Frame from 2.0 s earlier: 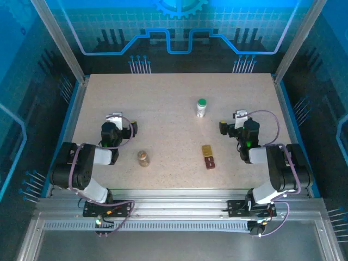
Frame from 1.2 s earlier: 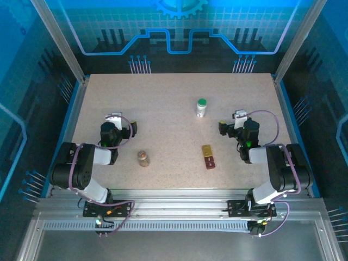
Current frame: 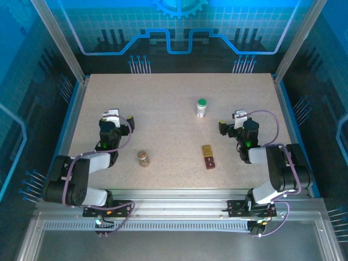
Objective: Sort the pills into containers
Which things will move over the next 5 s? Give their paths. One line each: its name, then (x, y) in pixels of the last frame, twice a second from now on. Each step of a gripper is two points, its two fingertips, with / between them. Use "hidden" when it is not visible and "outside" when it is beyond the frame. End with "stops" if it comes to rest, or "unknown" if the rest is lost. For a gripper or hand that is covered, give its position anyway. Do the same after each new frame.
red and yellow pill organizer: (208, 157) (208, 157) (208, 157) (208, 157) (207, 156) (201, 153) (195, 150) (192, 148) stops
robot's left gripper: (109, 119)/(128, 117) (99, 121)/(118, 115) (105, 120)/(121, 112) (125, 116)/(143, 111) (126, 121)/(145, 117) (128, 122)/(146, 117) (128, 122)/(146, 118) (129, 125)/(147, 120) (131, 126)/(149, 122) stops
robot's right gripper: (223, 121)/(241, 118) (230, 115)/(250, 114) (223, 117)/(242, 119) (213, 135)/(231, 135) (205, 151)/(221, 149) (204, 161)/(217, 159) (196, 159)/(206, 160) (181, 140)/(191, 143) (192, 127)/(202, 123) (192, 139)/(200, 134) (188, 142)/(195, 138)

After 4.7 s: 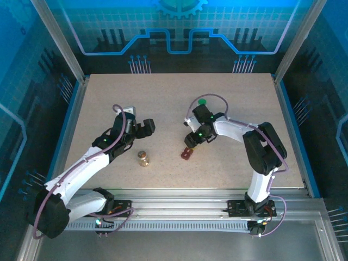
red and yellow pill organizer: (191, 150) (192, 150) (193, 151) (194, 152) (192, 151) (193, 149) (200, 143) (200, 141) stops
robot's left gripper: (132, 127)/(151, 123) (133, 127)/(151, 123) (133, 126)/(152, 122) (136, 125)/(154, 122) (137, 127)/(156, 124) (140, 126)/(159, 125) (165, 116)/(178, 124) (183, 134)/(187, 147) (185, 136)/(188, 149) (185, 136)/(188, 147) (186, 138)/(187, 146)
robot's right gripper: (188, 144)/(196, 139) (192, 144)/(201, 142) (196, 134)/(209, 135) (196, 149)/(207, 147) (195, 151)/(204, 148) (196, 147)/(203, 147) (206, 140)/(213, 141) (205, 139)/(211, 140) (203, 138)/(209, 139) stops

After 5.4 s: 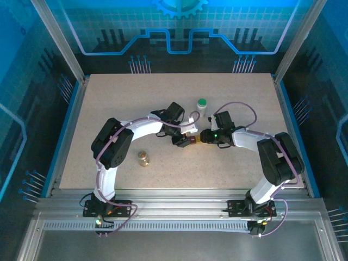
red and yellow pill organizer: (197, 139) (197, 139) (196, 139) (195, 137) (191, 135) (185, 132) stops
clear pill bottle: (143, 158) (143, 158) (143, 158) (143, 158) (143, 158) (143, 158) (143, 158) (143, 158) hidden hidden (176, 148)
robot's left gripper: (185, 137)/(188, 144) (183, 128)/(187, 136) (181, 125)/(186, 134) (181, 113)/(190, 121) (154, 110)/(167, 114) (142, 120)/(156, 121) (134, 124)/(149, 123) (126, 154)/(140, 150) (134, 161)/(147, 158) (143, 156)/(154, 156) (169, 144)/(180, 146)
robot's right gripper: (202, 138)/(208, 138) (202, 137)/(207, 138) (202, 137)/(207, 138) (202, 137)/(207, 139) (198, 136)/(203, 137) (190, 129)/(197, 131) (189, 127)/(198, 126) (180, 133)/(190, 129) (182, 137)/(193, 131) (187, 135)/(198, 129) (201, 136)/(213, 132)

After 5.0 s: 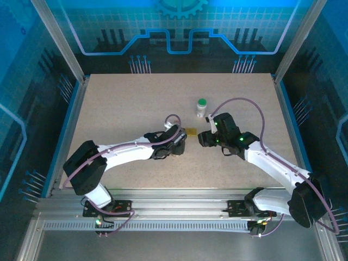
clear pill bottle: (176, 148) (175, 148) (175, 148) (175, 148) (175, 148) (175, 148) (180, 144) (185, 139) stops
robot's left gripper: (169, 144)/(180, 146) (154, 130)/(169, 131) (133, 136)/(148, 136) (133, 138)/(148, 138) (133, 139)/(148, 138) (133, 140)/(148, 140) (150, 136)/(163, 140) (180, 135)/(185, 150) (189, 135)/(192, 150) stops
robot's right gripper: (201, 136)/(213, 132) (197, 138)/(209, 133) (175, 144)/(186, 136) (171, 150)/(182, 141) (170, 151)/(180, 143) (172, 150)/(179, 144) (181, 138)/(188, 134) (195, 132)/(202, 128) (189, 135)/(195, 131) stops

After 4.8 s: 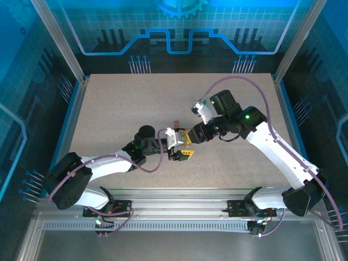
clear pill bottle: (187, 139) (187, 139) (187, 138) (188, 134) (190, 127) (189, 126) (189, 126) (189, 126) (186, 133) (183, 142) (183, 141)
robot's left gripper: (191, 137)/(193, 152) (191, 137)/(193, 150) (191, 137)/(193, 148) (192, 137)/(194, 148) (189, 129)/(194, 137) (188, 124)/(194, 132) (188, 124)/(194, 133) (188, 124)/(194, 132) (187, 128)/(192, 137) (188, 143)/(188, 155) (187, 142)/(187, 153)
robot's right gripper: (189, 137)/(194, 133) (189, 137)/(194, 134) (188, 138)/(195, 133) (192, 132)/(201, 126) (200, 116)/(212, 114) (186, 114)/(197, 112) (186, 111)/(196, 110) (187, 114)/(194, 113) (183, 121)/(188, 117) (183, 145)/(183, 136) (189, 152)/(186, 128)

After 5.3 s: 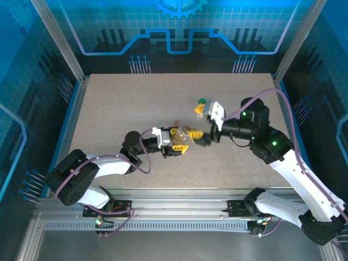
clear pill bottle: (182, 136) (178, 126) (179, 125) (181, 121) (184, 127) (185, 132) (186, 135) (185, 129) (184, 124) stops
robot's left gripper: (185, 134)/(187, 146) (179, 123)/(185, 133) (180, 121)/(186, 130) (183, 117)/(189, 126) (188, 123)/(192, 134) (191, 134)/(192, 146) (190, 133)/(191, 145) (186, 122)/(191, 133) (185, 120)/(190, 129) stops
robot's right gripper: (189, 132)/(195, 112) (182, 109)/(195, 105) (178, 110)/(190, 108) (183, 111)/(188, 110) (184, 123)/(186, 118) (186, 137)/(185, 130) (189, 138)/(193, 117) (185, 109)/(200, 103) (181, 110)/(196, 106) (180, 114)/(190, 112) (183, 114)/(192, 113)

